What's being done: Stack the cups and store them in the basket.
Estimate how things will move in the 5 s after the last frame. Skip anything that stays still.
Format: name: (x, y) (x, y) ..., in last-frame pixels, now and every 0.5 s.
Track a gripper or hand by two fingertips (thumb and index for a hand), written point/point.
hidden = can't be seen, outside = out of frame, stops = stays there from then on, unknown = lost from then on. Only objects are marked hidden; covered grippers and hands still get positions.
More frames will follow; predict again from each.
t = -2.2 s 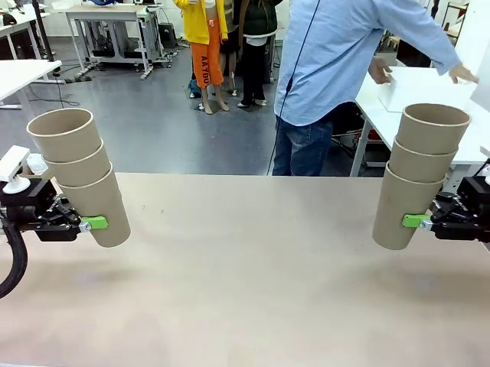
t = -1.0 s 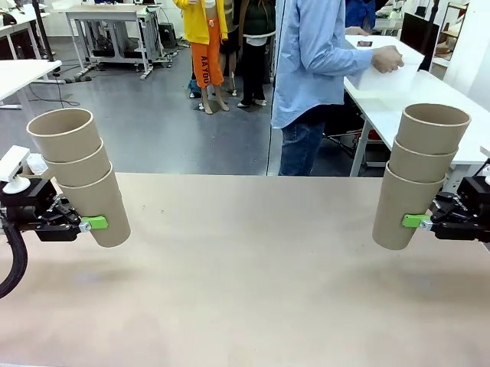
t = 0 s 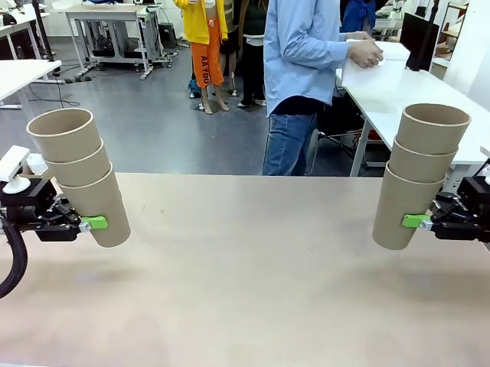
white plastic basket: (373, 67) (365, 77) (334, 102) (299, 122) (272, 137) (256, 170) (252, 209) (254, 215) (255, 221) stops
hand on the left: (381, 51)/(382, 60) (365, 60)/(366, 70) (293, 90)/(296, 102) (235, 103)/(234, 116) (200, 111)/(202, 122) (178, 133)/(172, 146) (166, 161)/(151, 178) (164, 166)/(150, 184) (161, 171)/(149, 191) (159, 175)/(148, 195) (157, 180)/(146, 198)
hand on the right: (374, 39)/(369, 46) (379, 50)/(375, 59) (369, 67)/(366, 79) (352, 90)/(356, 98) (338, 108)/(343, 117) (337, 137)/(344, 149) (346, 171)/(354, 183) (348, 173)/(356, 186) (351, 176)/(358, 189) (352, 175)/(359, 189) (351, 170)/(358, 185)

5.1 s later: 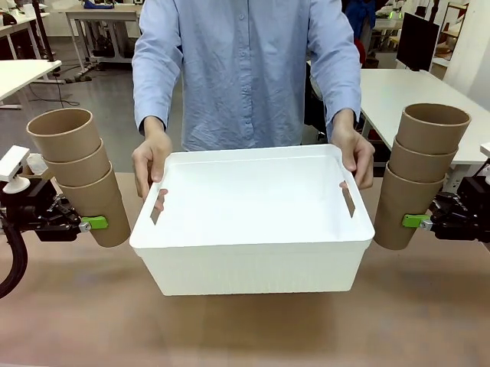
stack of brown cups: (80, 176) (80, 177) (68, 153) (109, 127) (216, 167) (247, 192) (249, 210) (251, 228) (251, 244) (244, 256) (235, 257)
hand on the left: (156, 180)/(145, 199) (158, 194)/(149, 212) (157, 199)/(148, 217) (156, 201)/(148, 220) (157, 200)/(149, 220) (156, 203)/(149, 221) (157, 205)/(150, 223) (158, 207)/(152, 224) (158, 208)/(153, 225) (157, 206)/(151, 224) (152, 190)/(145, 208)
hand on the right: (351, 169)/(358, 184) (343, 149)/(352, 170) (340, 151)/(349, 173) (339, 158)/(347, 178) (338, 161)/(347, 178) (341, 166)/(349, 180) (342, 170)/(350, 183) (343, 174)/(351, 186) (344, 177)/(352, 189) (345, 178)/(353, 190) (349, 178)/(356, 190)
robot's left gripper: (107, 222)/(120, 196) (107, 223)/(120, 196) (88, 212)/(109, 184) (108, 183)/(130, 159) (197, 226)/(205, 197) (226, 233)/(227, 206) (237, 251)/(238, 224) (242, 257)/(242, 230) (243, 256)/(243, 226) (211, 230)/(219, 204) (115, 176)/(137, 155)

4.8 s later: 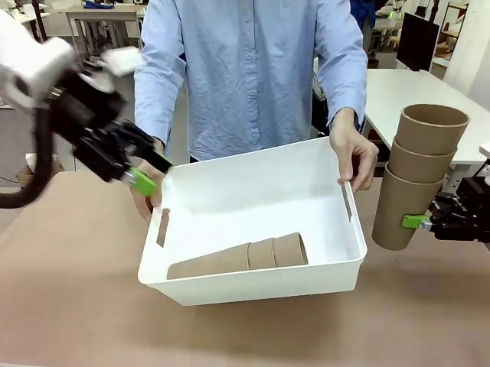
stack of brown cups: (240, 263) (228, 247) (231, 247) (232, 245) (234, 242) (258, 244) (264, 245) stops
stack of brown cups: (418, 175) (418, 175) (418, 175) (418, 175) (418, 175) (419, 173) (420, 132) (382, 83) (320, 115) (278, 145) (268, 173)
white plastic basket: (256, 226) (247, 216) (251, 216) (252, 213) (245, 205) (247, 200) stops
hand on the left: (156, 205)/(150, 222) (145, 167)/(137, 185) (149, 171)/(141, 189) (152, 164)/(145, 184) (158, 143)/(151, 165) (165, 133)/(157, 156) (169, 132)/(161, 155) (171, 131)/(163, 154) (170, 132)/(162, 155) (168, 133)/(161, 155) (166, 134)/(159, 156)
hand on the right: (346, 179)/(354, 191) (352, 177)/(359, 189) (354, 175)/(361, 187) (355, 180)/(362, 190) (348, 195)/(353, 203) (349, 199)/(352, 206) (349, 199)/(353, 207) (351, 199)/(355, 207) (351, 198)/(355, 207) stops
robot's left gripper: (156, 194)/(174, 172) (63, 172)/(88, 151) (45, 173)/(72, 151) stops
robot's right gripper: (386, 196)/(400, 218) (386, 196)/(400, 218) (386, 196)/(400, 218) (386, 196)/(400, 218) (386, 196)/(400, 218) (386, 196)/(400, 219) (396, 157)/(413, 176) (363, 123)/(364, 140) (313, 141)/(304, 158) (293, 165)/(282, 184) (283, 185)/(275, 209)

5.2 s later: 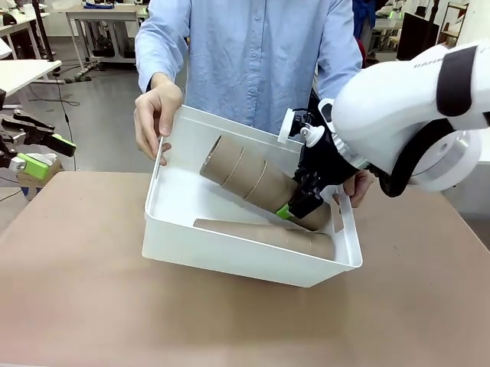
stack of brown cups: (266, 244) (266, 244) (263, 248) (269, 247) (272, 243) (277, 235) (276, 228) (273, 216) (269, 188) (262, 149) (255, 130)
stack of brown cups: (264, 183) (259, 196) (255, 210) (259, 209) (263, 206) (268, 200) (268, 194) (266, 185) (264, 164) (258, 135) (252, 119)
white plastic basket: (249, 199) (249, 199) (248, 205) (251, 203) (253, 201) (253, 197) (251, 193) (249, 185) (250, 164) (248, 134) (242, 121)
hand on the left: (165, 135)/(158, 156) (165, 136)/(158, 157) (167, 144)/(160, 166) (168, 141)/(162, 164) (164, 141)/(157, 162) (157, 143)/(149, 161) (154, 142)/(146, 160) (154, 132)/(147, 151) (162, 112)/(155, 128) (172, 89)/(167, 102) (175, 81)/(169, 92)
hand on the right: (350, 193)/(354, 203) (349, 193)/(354, 203) (345, 200)/(349, 209) (350, 196)/(354, 206) (354, 186)/(358, 197) (356, 167)/(363, 179) (353, 157)/(360, 169) (345, 148)/(354, 161) (335, 129)/(346, 141) (323, 102)/(332, 112) (311, 89)/(320, 99)
robot's right gripper: (285, 191)/(277, 215) (281, 196)/(274, 223) (283, 189)/(276, 218) (323, 138)/(322, 166) (413, 120)/(422, 143) (424, 134)/(434, 153) stops

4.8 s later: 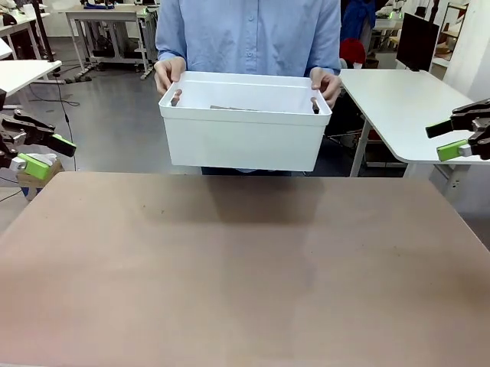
stack of brown cups: (257, 131) (251, 129) (251, 125) (280, 120) (322, 106) (373, 83) (388, 77) hidden hidden hidden hidden
stack of brown cups: (253, 121) (250, 117) (250, 116) (274, 111) (313, 98) (364, 78) (379, 75) (396, 81) (416, 93) stops
white plastic basket: (245, 121) (237, 121) (240, 118) (271, 112) (313, 98) (365, 77) (382, 69) (402, 75) (425, 89) stops
hand on the left: (175, 80)/(170, 92) (174, 83)/(168, 93) (171, 81)/(168, 91) (202, 83)/(203, 95) (260, 79)/(261, 91) (347, 66)/(344, 76) (385, 60)/(381, 69) (417, 68)/(412, 76) (445, 86)/(440, 93) (395, 105)/(391, 112) (345, 124)/(341, 131)
hand on the right: (315, 88)/(324, 99) (305, 90)/(313, 99) (303, 86)/(312, 95) (320, 75)/(328, 81) (345, 60)/(351, 66) (374, 41)/(377, 50) (370, 38)/(369, 45) (380, 46)/(377, 52) (399, 60)/(395, 67) outside outside

